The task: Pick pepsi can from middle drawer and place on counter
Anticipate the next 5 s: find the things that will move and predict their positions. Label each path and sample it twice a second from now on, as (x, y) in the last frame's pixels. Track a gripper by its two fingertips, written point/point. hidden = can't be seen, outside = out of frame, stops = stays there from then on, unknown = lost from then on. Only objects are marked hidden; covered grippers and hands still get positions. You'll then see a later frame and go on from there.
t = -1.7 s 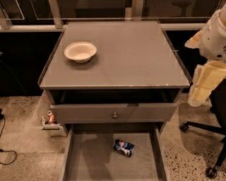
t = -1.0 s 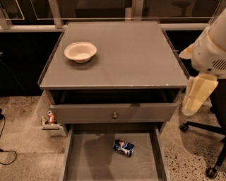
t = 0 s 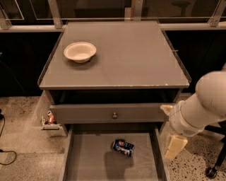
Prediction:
robot gripper: (161, 107)/(167, 159) (160, 108)/(164, 160) (156, 118)/(158, 166) (152, 133)/(152, 174) (150, 137)/(148, 176) (148, 137)/(143, 174) (144, 137)/(134, 170) (140, 136)/(129, 168) (138, 136)/(126, 166) (135, 136)/(124, 163) (131, 141)/(124, 155)

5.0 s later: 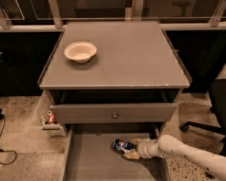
blue pepsi can: (124, 147) (124, 147) (126, 146) (129, 145) (133, 141) (138, 136) (139, 132) (141, 128) (143, 122) (151, 106) (154, 97)
robot gripper: (131, 141)/(124, 155) (131, 141)/(124, 155) (133, 140)/(126, 154) (136, 139)/(129, 153) (140, 136)/(133, 149) (144, 130)/(138, 144) (145, 125)/(140, 140) (146, 121)/(142, 136) (148, 113)/(145, 132) (157, 95)/(153, 117) (160, 87)/(156, 109)

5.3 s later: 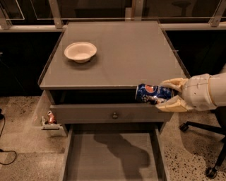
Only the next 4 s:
blue pepsi can: (154, 94) (151, 72) (144, 54) (137, 48) (133, 51) (129, 55) (128, 57) (128, 58) (127, 60)
robot gripper: (160, 84)/(156, 106) (158, 61)/(153, 83) (150, 44)/(146, 64) (144, 38)/(139, 56) (140, 42)/(135, 59) (136, 46)/(131, 63) (135, 48)/(130, 64) (134, 49)/(130, 65) (132, 51)/(129, 67)

